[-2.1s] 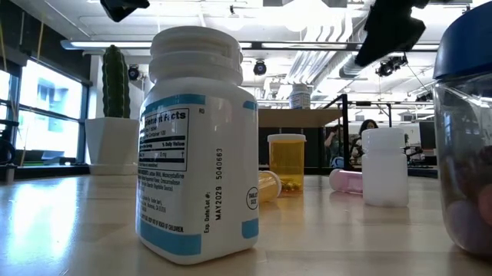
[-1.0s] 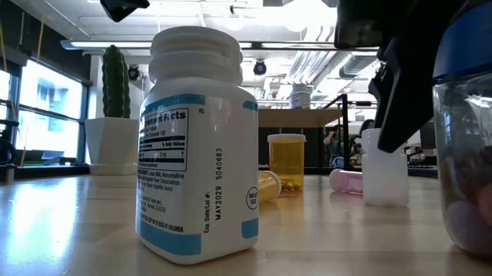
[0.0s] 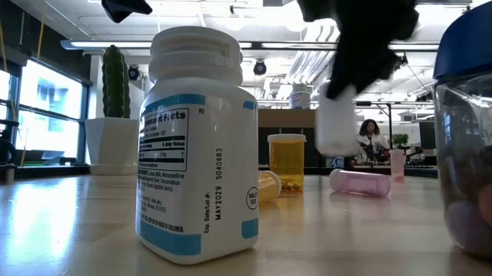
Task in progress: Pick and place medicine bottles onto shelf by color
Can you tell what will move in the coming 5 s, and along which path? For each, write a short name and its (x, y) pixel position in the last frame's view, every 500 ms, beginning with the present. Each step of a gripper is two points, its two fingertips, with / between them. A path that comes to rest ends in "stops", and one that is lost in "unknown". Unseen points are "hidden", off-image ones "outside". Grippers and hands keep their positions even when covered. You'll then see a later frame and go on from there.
small plain white bottle: (336, 119) (268, 64) (260, 57) (271, 68) (268, 96) (276, 100) stops
robot's left gripper: (151, 13)/outside (149, 23)/(144, 4) (157, 38)/(156, 25) (188, 46)/(192, 38) (196, 59)/(202, 52) (196, 62)/(203, 56) (197, 61)/(203, 55) (198, 61)/(203, 50) (193, 57)/(192, 37) (173, 56)/(163, 32) (172, 25)/outside
robot's right gripper: (329, 99)/(332, 109) (258, 51)/(266, 59) (255, 46)/(262, 50) (267, 65)/(274, 68) (265, 92)/(271, 94) (272, 98)/(278, 100) (272, 98)/(279, 101) (269, 78)/(278, 82) (269, 48)/(279, 54) (287, 34)/(296, 40) (326, 32)/(336, 39)

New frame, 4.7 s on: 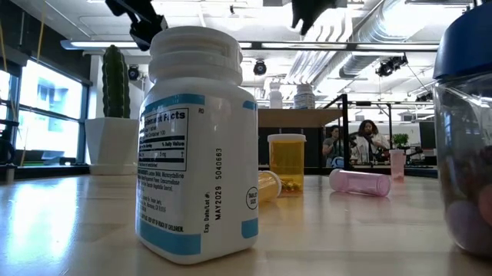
white supplement bottle with light blue stripes: (198, 147) (198, 147) (198, 147) (198, 147) (198, 147) (198, 147) (198, 147) (198, 147) (199, 147) (202, 145) (214, 136)
robot's left gripper: (170, 51)/(156, 24) (184, 4)/outside outside outside (246, 43)/outside (263, 86)/(175, 45) (274, 85)/(204, 49) (267, 95)/(194, 62) (254, 128)/(196, 117) (255, 128)/(200, 113) (260, 121)/(230, 105)
robot's right gripper: (296, 31)/(304, 37) (336, 25)/(348, 34) (338, 18)/(350, 28) (335, 23)/(348, 32) (333, 23)/(346, 32) (331, 22)/(344, 31) (327, 21)/(341, 30) stops

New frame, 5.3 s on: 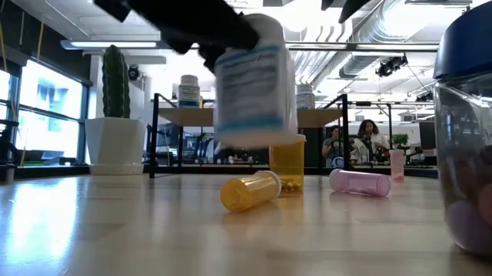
white supplement bottle with light blue stripes: (254, 83) (254, 30) (231, 38) (229, 50) (234, 77) (235, 91) (234, 99) stops
robot's left gripper: (280, 77)/(266, 58) (261, 26)/(258, 13) (229, 30)/(233, 26) (223, 42)/(228, 39) (231, 72)/(238, 70) (232, 89)/(239, 87) (231, 93)/(238, 91) (229, 90)/(238, 87) (220, 59)/(230, 56) (209, 31)/(217, 25) (204, 21)/(209, 10)
robot's right gripper: (324, 13)/(339, 23) (322, 12)/(336, 22) (317, 18)/(331, 27) (317, 27)/(330, 34) (318, 31)/(330, 37) (318, 30)/(330, 37) (318, 25)/(330, 35) (319, 25)/(331, 35) (340, 16)/(351, 21) (377, 61)/(392, 64) (386, 99)/(404, 102)

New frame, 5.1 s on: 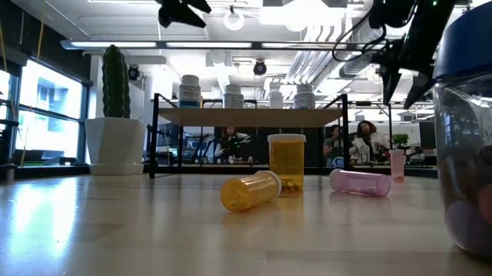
small pink pill vial: (397, 166) (397, 166) (397, 166) (400, 166) (402, 150) (361, 79) (327, 64) (314, 85) (310, 96) stops
robot's left gripper: (204, 26)/(209, 13) (207, 45)/(212, 30) (207, 49)/(212, 34) (207, 49)/(212, 34) (207, 49)/(212, 34) (207, 49)/(212, 35) (207, 49)/(212, 35) (206, 50)/(211, 36) (206, 49)/(211, 36) (206, 49)/(211, 35) (211, 44)/(216, 25)
robot's right gripper: (386, 105)/(404, 109) (388, 132)/(408, 136) (387, 149)/(406, 152) (393, 158)/(407, 158) (394, 143)/(405, 143) (359, 72)/(367, 74) (318, 53)/(325, 56) (308, 84)/(314, 86) (306, 95)/(311, 96) (303, 96)/(313, 98) (301, 77)/(311, 81)

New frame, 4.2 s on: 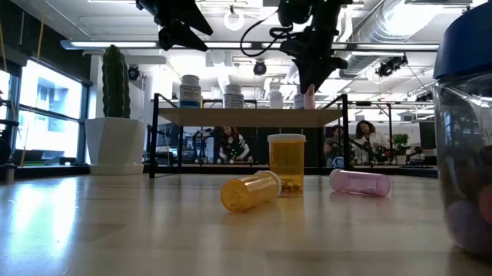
wide amber pill vial with white cap: (287, 163) (287, 163) (287, 163) (287, 163) (287, 163) (287, 163) (287, 163) (287, 163) (287, 163) (287, 163) (277, 130)
robot's left gripper: (206, 49)/(211, 35) (206, 50)/(211, 35) (225, 37)/(228, 19) (260, 43)/(263, 27) (269, 59)/(273, 42) (293, 64)/(294, 51) (295, 114)/(296, 110) (294, 128)/(295, 125) (294, 149)/(297, 148) (295, 148)/(296, 148) (286, 124)/(288, 120)
robot's right gripper: (305, 95)/(311, 96) (302, 91)/(312, 94) (301, 63)/(311, 68) (309, 38)/(318, 45) (311, 34)/(321, 42) stops

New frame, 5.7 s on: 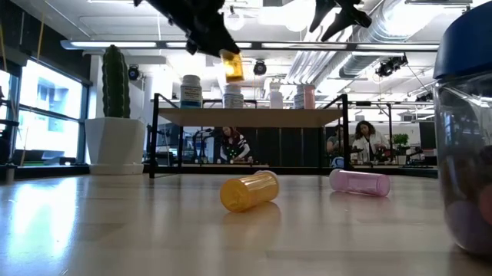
wide amber pill vial with white cap: (231, 65) (227, 86) (224, 94) stops
translucent purple pill vial: (360, 182) (360, 182) (360, 182) (360, 182) (360, 182) (360, 182) (360, 182) (360, 182) (360, 182) (360, 182) (356, 168)
robot's left gripper: (231, 58)/(237, 54) (226, 79)/(233, 75) (223, 87)/(230, 84) (222, 87)/(230, 85) (219, 69)/(226, 65) (194, 29)/(196, 17) (168, 46)/(163, 28) (162, 40)/(151, 16) (162, 40)/(151, 16) (161, 40)/(150, 17) (159, 43)/(146, 21)
robot's right gripper: (311, 34)/(321, 42) (311, 33)/(321, 41) (313, 32)/(323, 41) (317, 18)/(328, 30) (327, 7)/(342, 21) (324, 37)/(342, 48) (322, 78)/(342, 85) (328, 133)/(347, 132) (339, 177)/(358, 170) (350, 192)/(366, 184) (347, 175)/(355, 172)

